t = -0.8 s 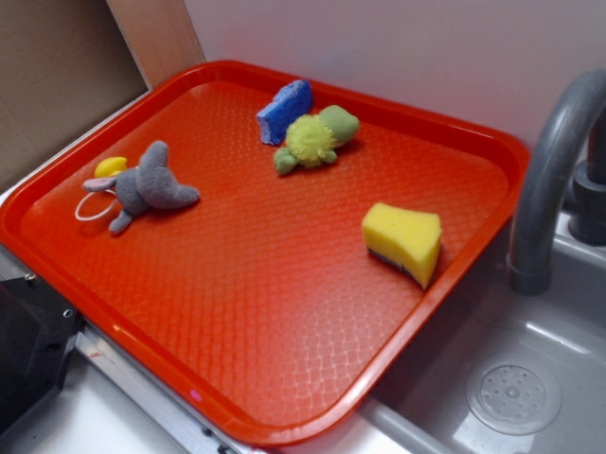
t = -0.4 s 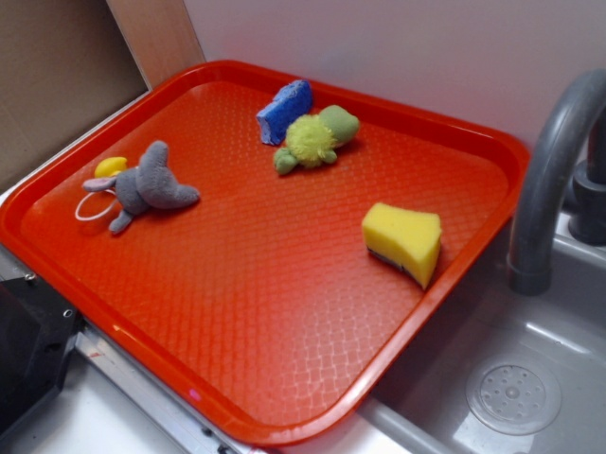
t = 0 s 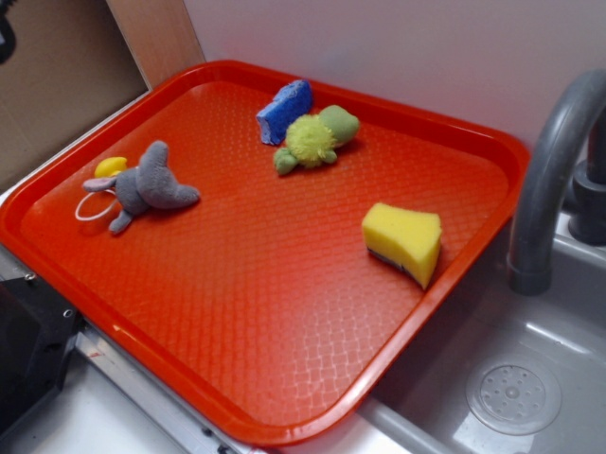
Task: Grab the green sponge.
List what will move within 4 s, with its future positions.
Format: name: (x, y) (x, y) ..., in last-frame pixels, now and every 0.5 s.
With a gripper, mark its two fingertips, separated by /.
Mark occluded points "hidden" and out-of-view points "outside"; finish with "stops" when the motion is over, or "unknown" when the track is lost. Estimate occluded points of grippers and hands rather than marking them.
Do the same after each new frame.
yellow sponge with green scouring pad: (402, 242) (402, 242) (402, 242) (402, 242) (398, 243) (393, 244) (388, 245) (260, 142) (130, 50)
robot's right gripper: (33, 5)/(52, 53) (239, 50)/(218, 111) (384, 147)/(327, 196) (455, 232)/(390, 270) (486, 265)/(420, 300) (496, 285)/(444, 311) (445, 270)/(404, 296) (298, 146)/(284, 179) (170, 68)/(182, 99)

